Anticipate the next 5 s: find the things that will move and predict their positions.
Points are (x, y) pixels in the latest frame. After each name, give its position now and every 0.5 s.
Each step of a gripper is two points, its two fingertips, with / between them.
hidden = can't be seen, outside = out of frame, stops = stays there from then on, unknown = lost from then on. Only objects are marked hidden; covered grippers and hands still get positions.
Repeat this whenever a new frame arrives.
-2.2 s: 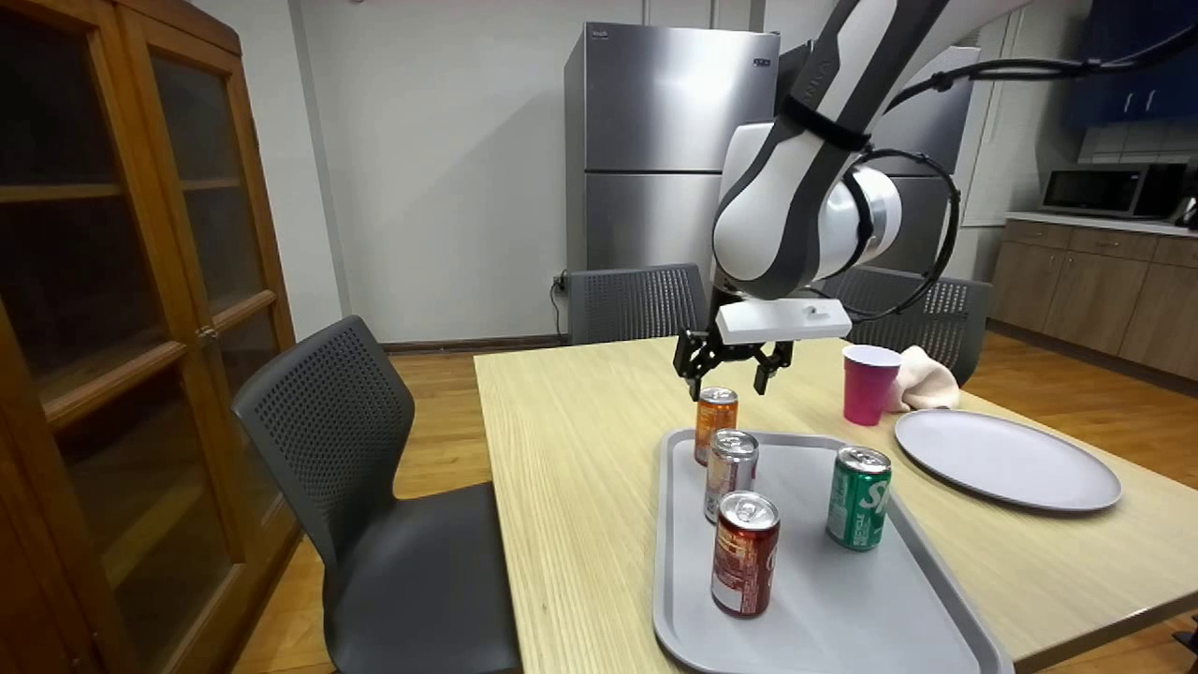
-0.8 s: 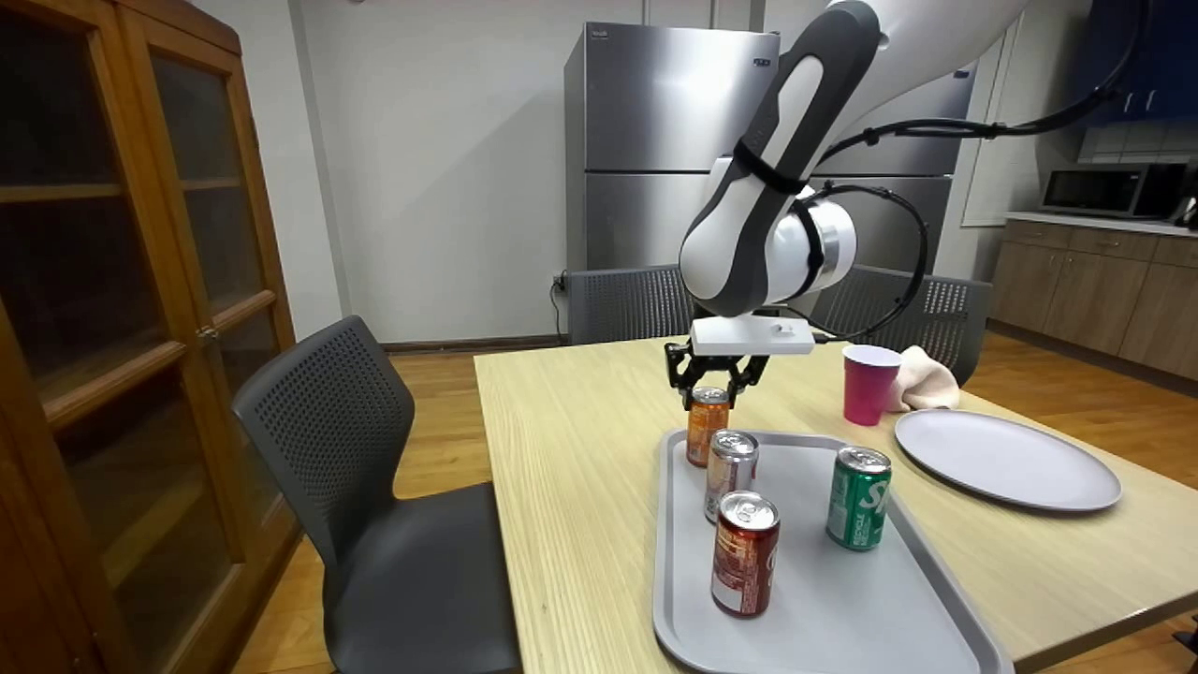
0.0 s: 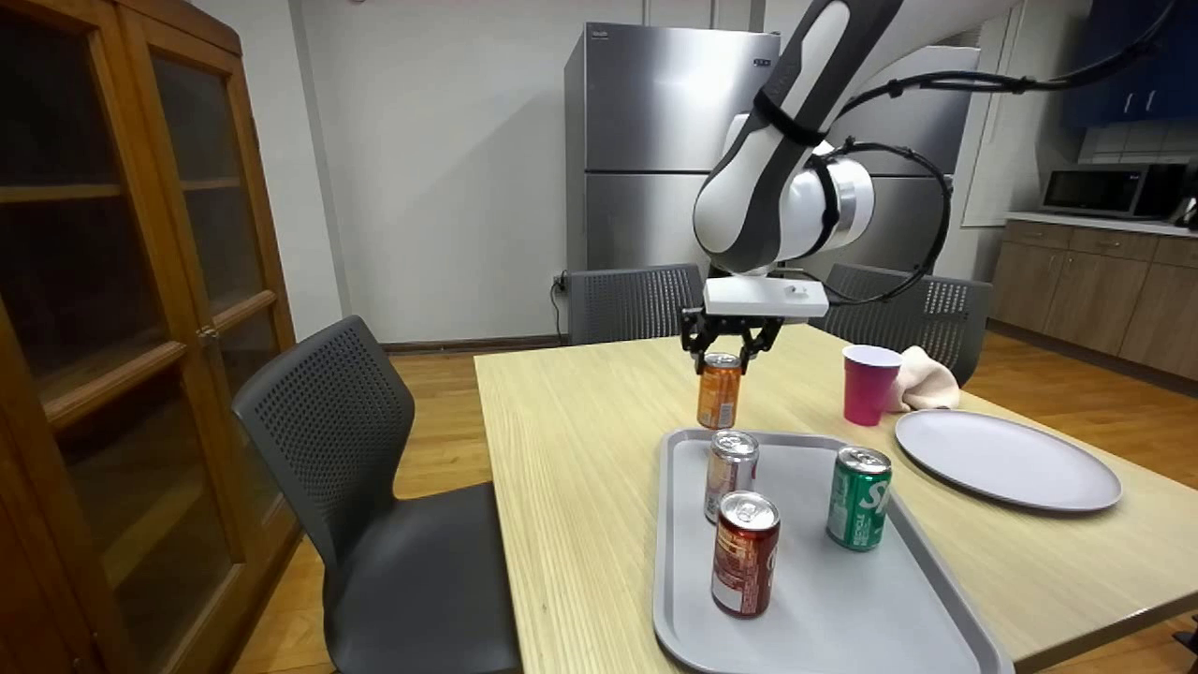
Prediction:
orange soda can: (719, 391) (764, 370) (825, 371) (887, 373) (938, 377) (960, 384) (983, 392) (996, 398) (990, 400) stops
gripper: (737, 372)/(699, 373) (784, 349)/(745, 349) (845, 343)/(804, 342) (912, 351)/(869, 350) (975, 355)/(928, 354) (1024, 363)/(975, 361) (1034, 375)/(985, 372) (1021, 382)/(975, 377) (1017, 384)/(972, 378) (1025, 375)/(961, 368) (1012, 349)/(947, 341)

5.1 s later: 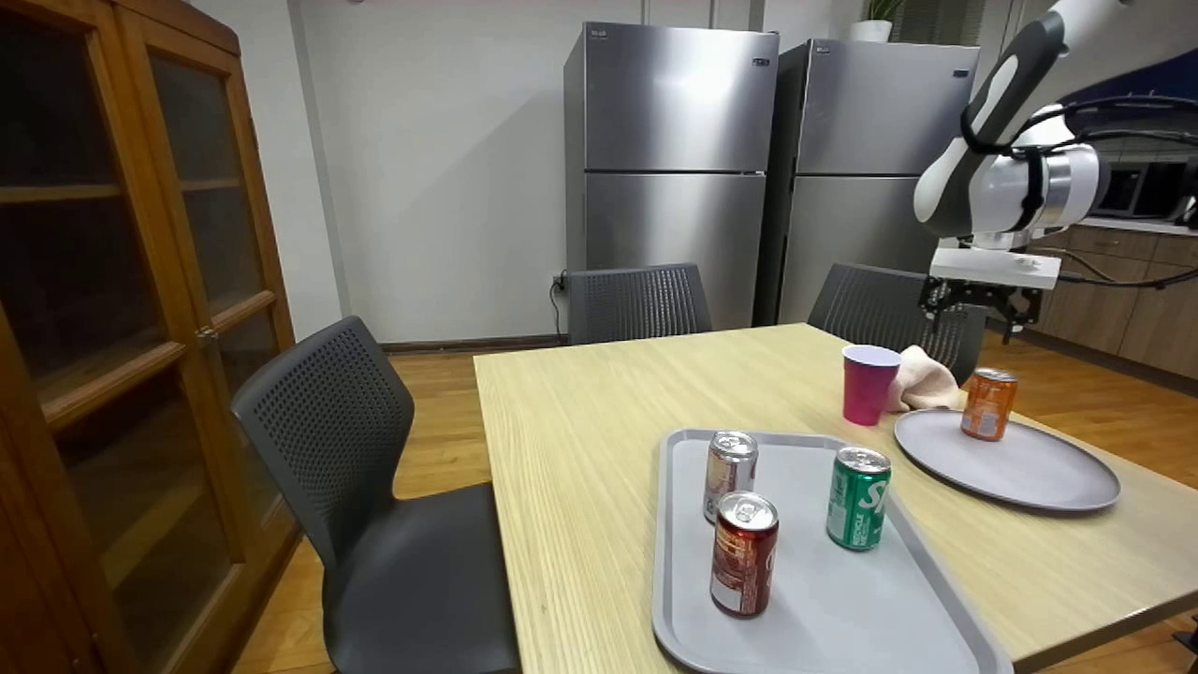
gripper: (1004, 341)/(939, 333) (968, 328)/(902, 320) (940, 325)/(870, 319) (905, 330)/(833, 326) (851, 342)/(779, 342) (799, 365)/(726, 369) (785, 390)/(711, 399) (786, 416)/(713, 426) (783, 430)/(712, 439) (777, 442)/(707, 452) (768, 450)/(698, 458)

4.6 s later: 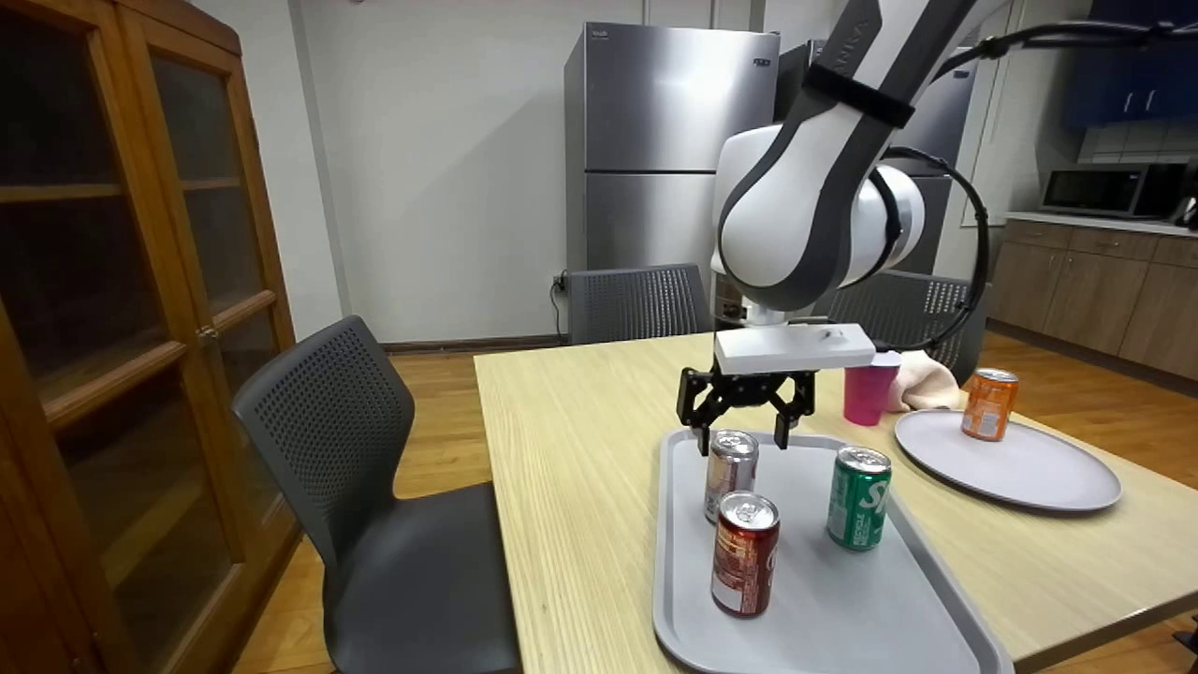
silver soda can: (730, 479) (730, 479) (724, 470) (725, 429) (754, 374) (824, 354) (892, 354) (960, 366) (1020, 388) (1050, 408) (1063, 422)
gripper: (776, 444)/(706, 453) (765, 452)/(698, 460) (751, 458)/(705, 463) (744, 414)/(699, 417) (782, 360)/(738, 359) (855, 341)/(811, 338) (924, 340)/(878, 336) (993, 351)/(943, 347) (1060, 378)/(1005, 373) (1091, 400)/(1034, 395) (1098, 413)/(1041, 408)

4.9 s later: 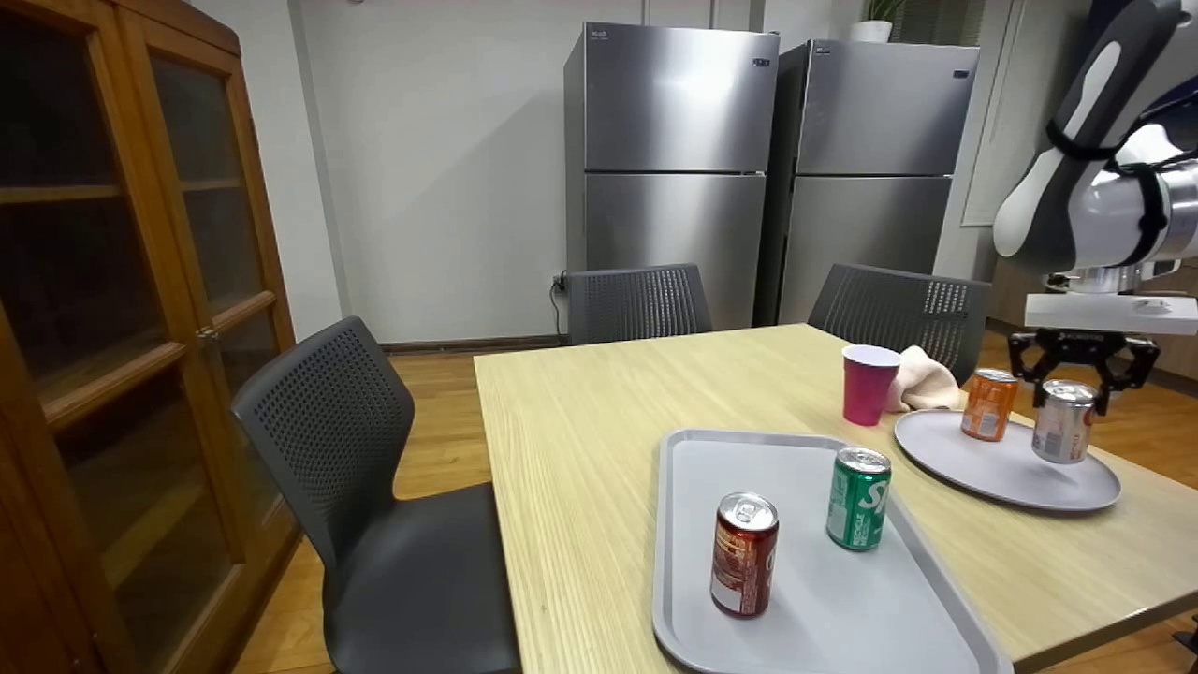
gripper: (1099, 411)/(1042, 406) (1094, 424)/(1037, 418) (1104, 404)/(1021, 396) (1061, 371)/(983, 364) (1007, 360)/(930, 355) (972, 362)/(892, 358) (946, 381)/(864, 377) (931, 396)/(848, 397) (926, 410)/(843, 415) (922, 430)/(839, 437) (919, 447)/(836, 456)

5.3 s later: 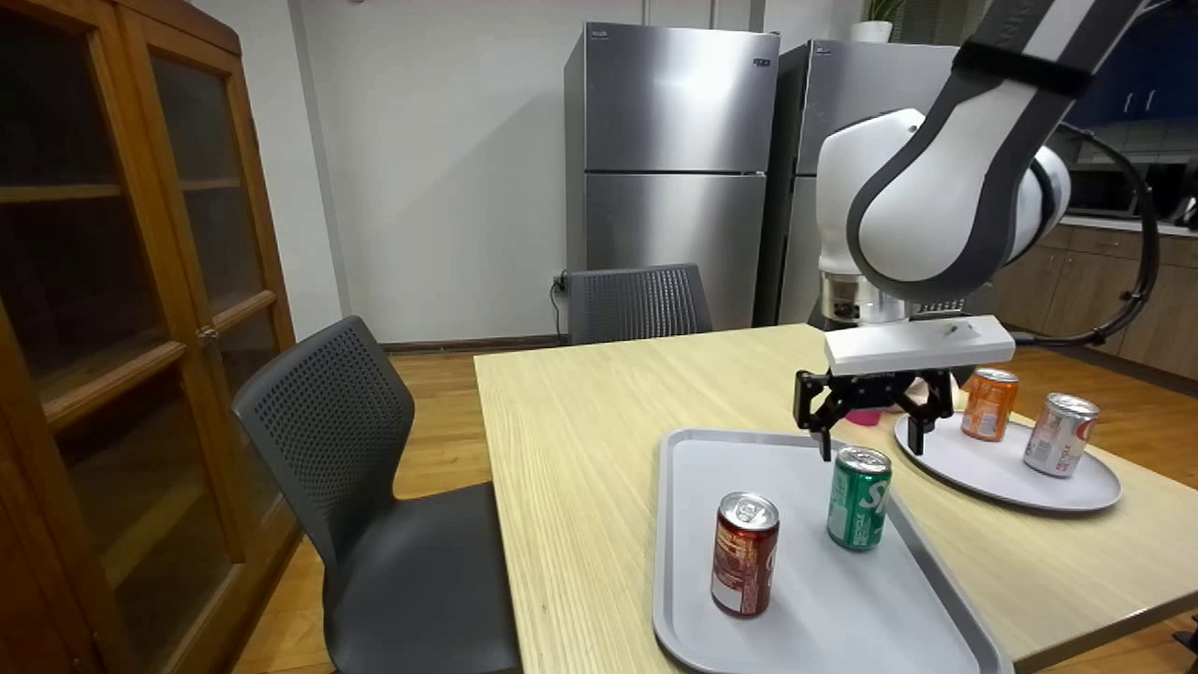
green soda can: (859, 498) (859, 498) (859, 498) (857, 492) (853, 485) (852, 483) (852, 483) (852, 483) (852, 480) stops
gripper: (910, 449)/(829, 458) (895, 454)/(817, 463) (892, 461)/(819, 469) (879, 463)/(828, 468) (875, 430)/(825, 434) (887, 426)/(833, 429) (904, 424)/(827, 430) (906, 434)/(828, 441) (902, 448)/(830, 455) (889, 454)/(837, 459) (880, 444)/(829, 447)

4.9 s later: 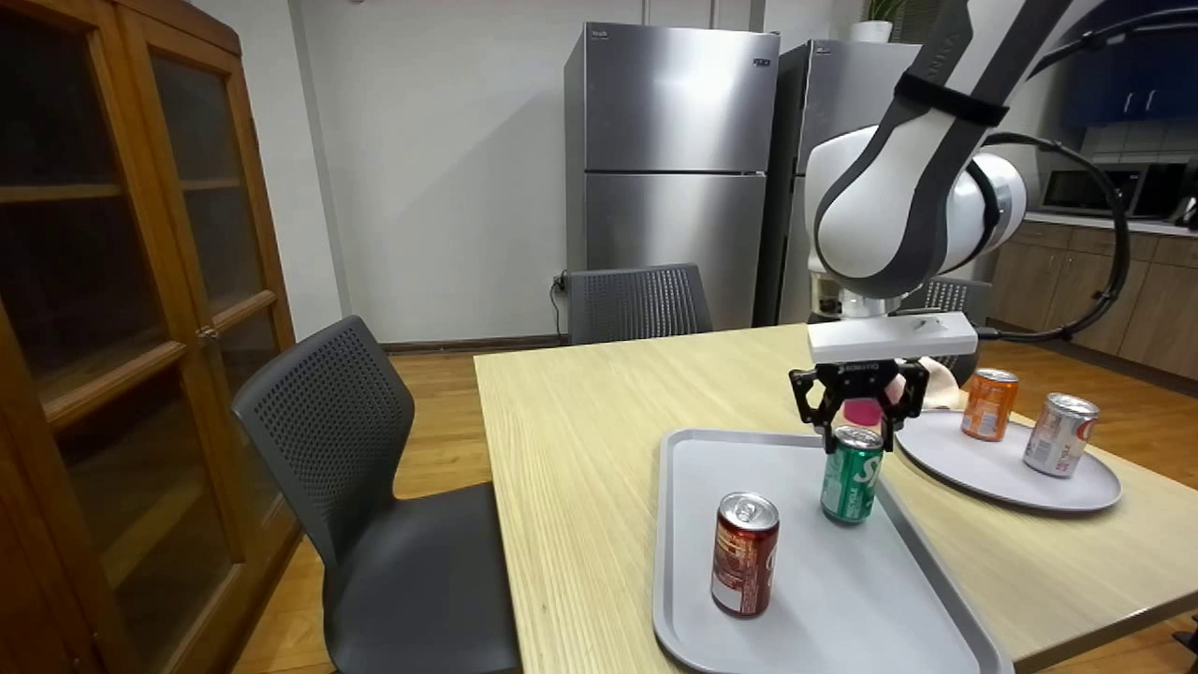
green soda can: (852, 476) (857, 447) (866, 421) (900, 405) (924, 393) (936, 394) (943, 398) (943, 403) stops
gripper: (882, 447)/(831, 451) (872, 421)/(822, 422) (900, 400)/(850, 400) (938, 384)/(889, 382) (959, 375)/(911, 372) (971, 376)/(923, 374) (976, 381)/(930, 380) (975, 386)/(929, 385) (976, 387)/(926, 386) (982, 371)/(916, 370) (964, 361)/(900, 361)

